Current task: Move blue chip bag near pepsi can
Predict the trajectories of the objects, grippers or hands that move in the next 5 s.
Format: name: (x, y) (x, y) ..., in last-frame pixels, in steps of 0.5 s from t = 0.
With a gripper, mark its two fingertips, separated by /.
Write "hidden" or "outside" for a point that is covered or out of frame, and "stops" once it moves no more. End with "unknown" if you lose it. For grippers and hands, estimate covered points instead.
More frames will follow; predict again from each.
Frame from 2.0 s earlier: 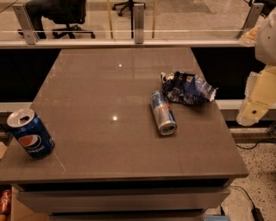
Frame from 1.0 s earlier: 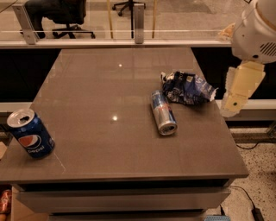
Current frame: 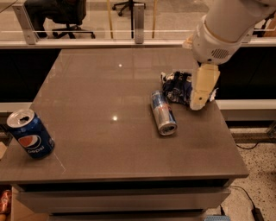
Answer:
blue chip bag: (188, 88) (188, 88) (188, 88) (188, 88) (188, 88) (189, 85) (189, 81) (189, 77) (188, 69) (185, 60) (178, 50)
robot gripper: (195, 107)/(183, 45) (189, 104)/(176, 47) (184, 100)/(173, 49) (182, 97)/(172, 55) (180, 92)/(174, 68) (181, 86)/(177, 70) (183, 80)/(179, 73) (183, 76)/(179, 68) (183, 69)/(179, 62) (180, 60)/(175, 53) (174, 49)/(167, 42)

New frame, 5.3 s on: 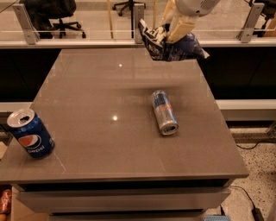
blue chip bag: (172, 43) (155, 40) (150, 39) (131, 42) (114, 47) (99, 57) (92, 73) (91, 85) (90, 96) (88, 104) (85, 111)
robot gripper: (169, 42)/(162, 35) (156, 39)/(145, 31) (151, 38)/(139, 29) (137, 39)/(121, 32) (121, 44)/(104, 39) (108, 54)/(88, 51) (101, 70)/(82, 68) (101, 83)/(81, 81) (100, 93)/(81, 92) (99, 101)/(79, 100) (97, 109)/(76, 109)

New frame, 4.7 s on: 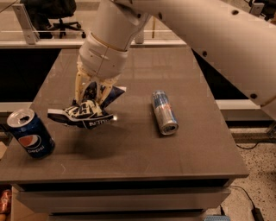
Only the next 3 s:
blue chip bag: (87, 107) (84, 114) (79, 121) (74, 127) (71, 131) (69, 134) (69, 143)
robot gripper: (98, 104)/(78, 103) (96, 112)/(74, 111) (92, 119)/(70, 119) (88, 126)/(65, 126) (85, 129)/(61, 129) (84, 131)/(56, 131) (87, 136)/(45, 130)

